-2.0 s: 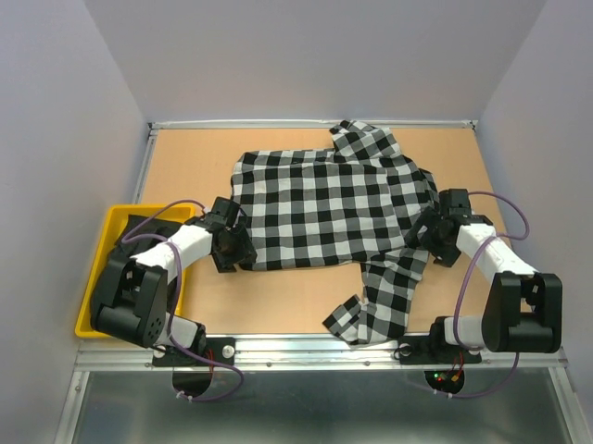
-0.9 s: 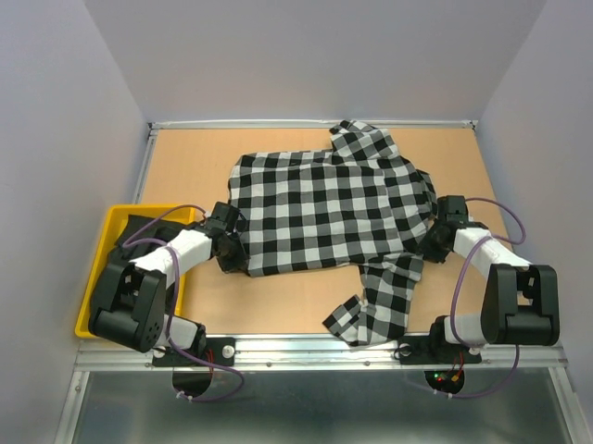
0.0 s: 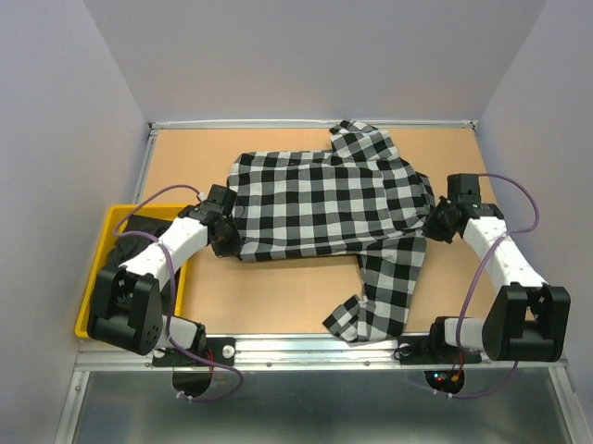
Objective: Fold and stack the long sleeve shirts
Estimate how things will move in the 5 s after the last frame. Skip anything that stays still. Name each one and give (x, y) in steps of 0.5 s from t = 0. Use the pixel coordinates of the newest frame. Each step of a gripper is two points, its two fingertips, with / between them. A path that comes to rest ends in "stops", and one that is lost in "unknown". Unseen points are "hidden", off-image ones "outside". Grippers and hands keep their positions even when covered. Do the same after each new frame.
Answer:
robot's left gripper: (237, 253)/(237, 253) (238, 226)/(238, 226) (244, 206)/(245, 206) (242, 216)/(243, 216) (237, 227)/(238, 227) (238, 224)/(240, 223) (230, 210)/(253, 204) (228, 222)/(251, 217) (242, 233)/(258, 231) (241, 228)/(253, 227) (233, 231)/(248, 230)
robot's right gripper: (426, 234)/(426, 234) (422, 219)/(422, 219) (421, 220)/(421, 220) (420, 219)/(420, 219) (420, 216)/(420, 216) (421, 216)/(421, 216) (416, 208)/(427, 215) (405, 203)/(429, 214) (381, 239)/(402, 246) (386, 258)/(402, 263) (391, 256)/(406, 262)

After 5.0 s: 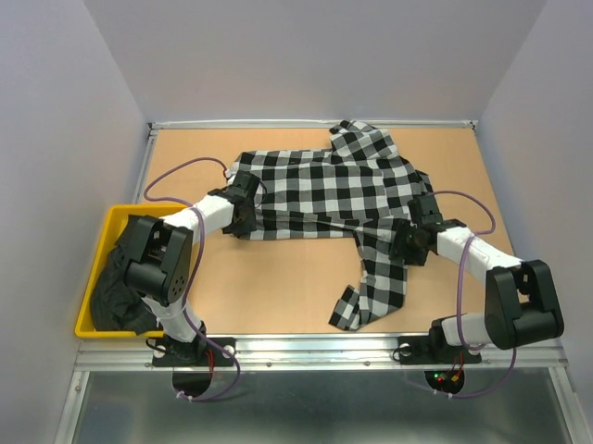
black and white checked shirt: (340, 202) (340, 202) (340, 202) (339, 201) (339, 202) (338, 199) (335, 191) stops
robot's left gripper: (233, 231)/(248, 230) (226, 219)/(255, 214) (217, 226)/(246, 220) (217, 226)/(246, 220) (217, 223)/(246, 218) (217, 223)/(247, 217) (218, 223)/(247, 217) (219, 224)/(248, 218) (222, 225)/(251, 220) stops
robot's right gripper: (391, 256)/(406, 262) (391, 273)/(414, 280) (389, 286)/(393, 287) (384, 262)/(386, 263) (382, 282)/(401, 289) (390, 283)/(390, 283) (379, 193)/(379, 193) (377, 159)/(377, 159) (365, 160)/(371, 162) (365, 188)/(381, 192) (368, 204)/(377, 207)

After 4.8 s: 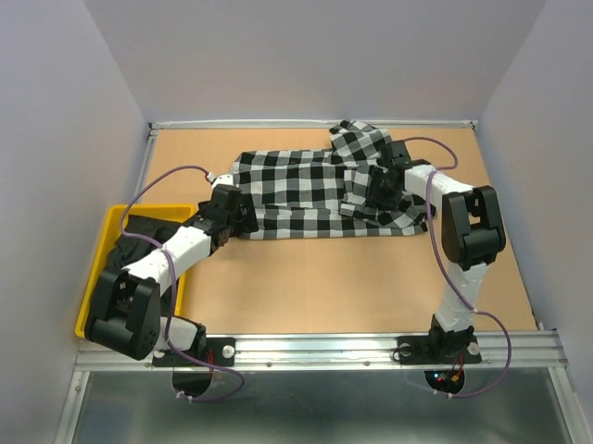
robot's right gripper: (369, 205)/(381, 209) (366, 201)/(371, 203) (363, 199)/(369, 201) (358, 195)/(370, 200) (367, 205)/(378, 212) (361, 205)/(371, 211) (360, 206)/(365, 209) (361, 211)/(361, 211) (331, 189)/(331, 189) (299, 185)/(299, 185) (289, 189)/(289, 189)

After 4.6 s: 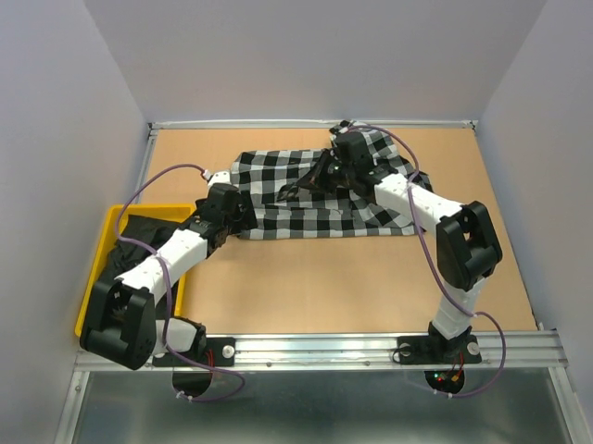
robot's left gripper: (222, 224)/(251, 218) (227, 208)/(256, 205) (252, 190)/(279, 196) (228, 199)/(256, 191) (224, 223)/(250, 211) (226, 227)/(251, 214) (237, 226)/(261, 214) (257, 217)/(273, 209) (266, 213)/(271, 211) (262, 204)/(262, 204) (259, 203)/(259, 203)
robot's right gripper: (296, 185)/(296, 185) (288, 190)/(288, 190) (287, 191)/(287, 191) (282, 168)/(282, 168) (275, 190)/(275, 190) (269, 217)/(271, 218) (283, 209)/(301, 212) (358, 186)/(375, 194) (363, 186)/(379, 194) (367, 185)/(383, 193) (368, 191)/(384, 198)

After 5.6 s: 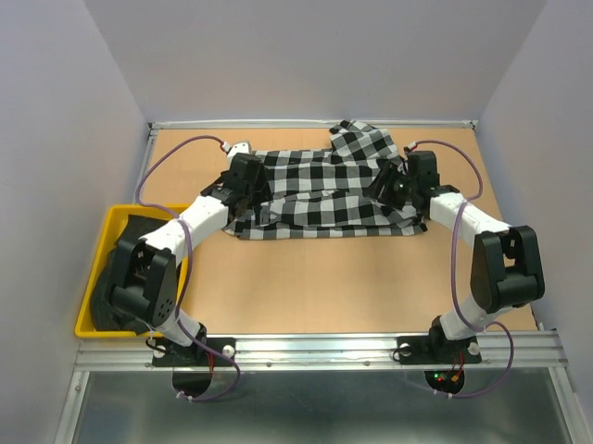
robot's left gripper: (247, 197)/(267, 193) (248, 207)/(267, 202) (255, 223)/(270, 218) (260, 203)/(276, 197) (266, 215)/(276, 211) (258, 220)/(270, 213) (268, 201)/(282, 193) (268, 212)/(279, 203) (257, 219)/(270, 210) (258, 234)/(270, 227) (260, 240)/(270, 235)
robot's right gripper: (362, 193)/(375, 199) (339, 209)/(352, 214) (365, 203)/(376, 210) (376, 193)/(386, 199) (409, 212)/(413, 217) (419, 202)/(422, 208) (366, 190)/(371, 195) (388, 195)/(391, 201) (401, 188)/(405, 194) (327, 217)/(333, 221) (301, 236)/(307, 239)

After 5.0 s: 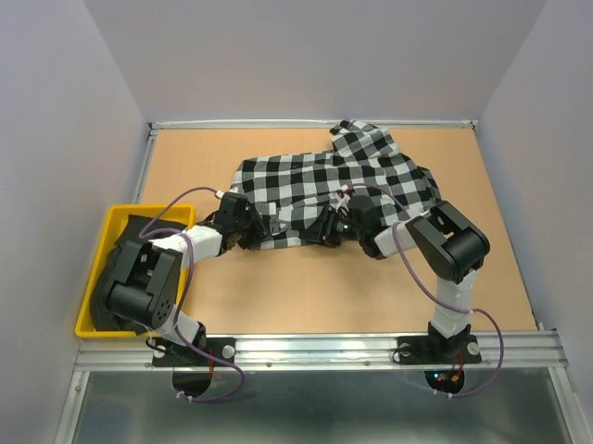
black and white checked shirt: (336, 193) (337, 194) (334, 195) (329, 197) (329, 197) (330, 204) (335, 225) (342, 235) stops
robot's left gripper: (260, 240)/(270, 235) (257, 241)/(266, 236) (251, 245)/(260, 240) (235, 243)/(255, 234) (240, 211)/(265, 203) (252, 217)/(276, 211) (241, 251)/(267, 246) (225, 214)/(249, 204) (238, 195)/(253, 184) (252, 200)/(265, 190) (253, 201)/(261, 196)
robot's right gripper: (300, 236)/(306, 239) (347, 227)/(352, 232) (392, 222)/(397, 229) (421, 211)/(428, 220) (380, 191)/(390, 196) (373, 209)/(386, 215) (382, 247)/(399, 255) (392, 225)/(412, 233) (395, 217)/(418, 224) (396, 220)/(418, 226) (394, 213)/(416, 218)

